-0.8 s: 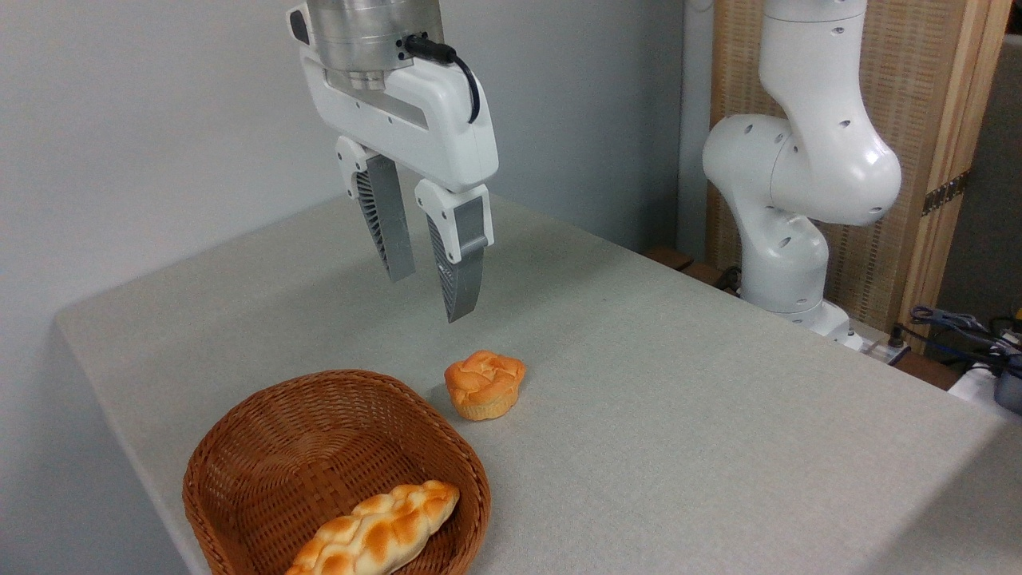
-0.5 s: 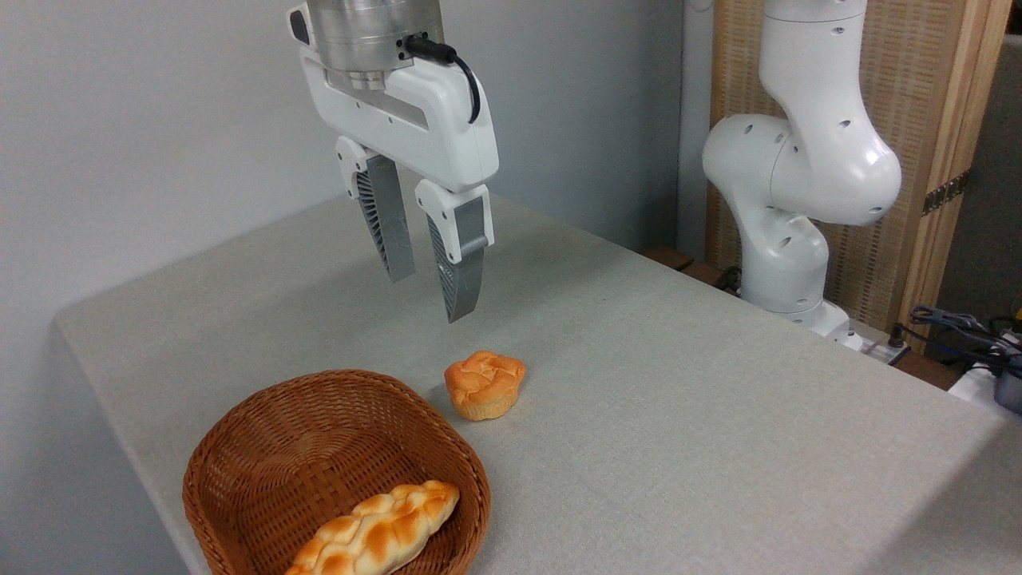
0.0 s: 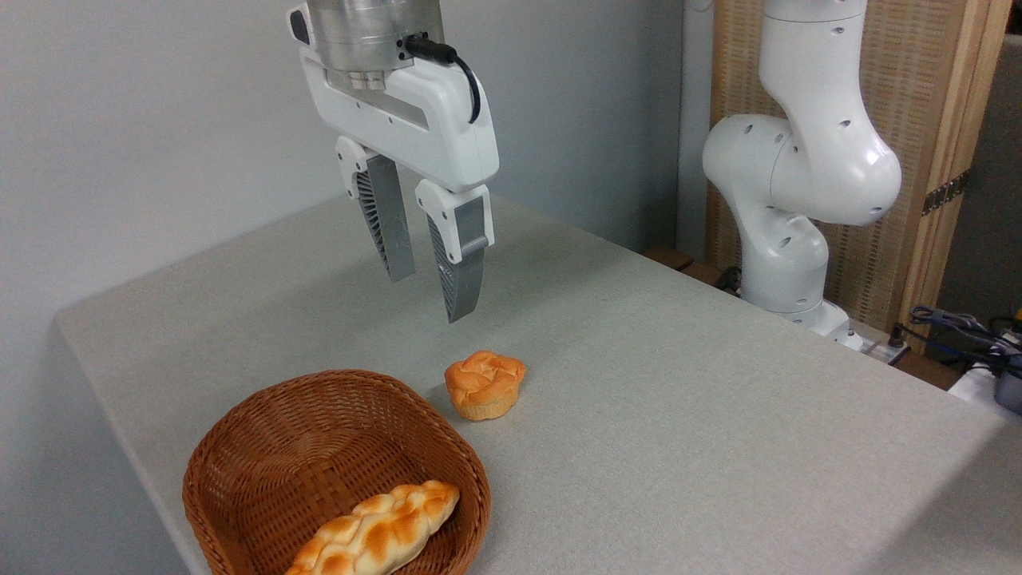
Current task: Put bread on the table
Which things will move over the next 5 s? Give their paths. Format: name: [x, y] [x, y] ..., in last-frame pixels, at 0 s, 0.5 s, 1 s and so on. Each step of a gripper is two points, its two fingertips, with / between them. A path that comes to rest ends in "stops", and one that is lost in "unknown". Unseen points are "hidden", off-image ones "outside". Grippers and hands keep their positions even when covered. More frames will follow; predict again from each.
long braided bread: [372, 532] [372, 532] [372, 532] [371, 533] [368, 535] [367, 535] [369, 535] [407, 488] [454, 430] [512, 398] [580, 414]
robot gripper: [401, 278]/[460, 316] [370, 305]/[428, 348] [365, 419]/[421, 468] [365, 496]/[417, 545] [371, 517]/[417, 559] [375, 526]/[413, 561] [378, 531]/[404, 554] [416, 475]/[439, 495] [462, 405]/[484, 423] [518, 367]/[539, 385] [571, 374]/[598, 396]

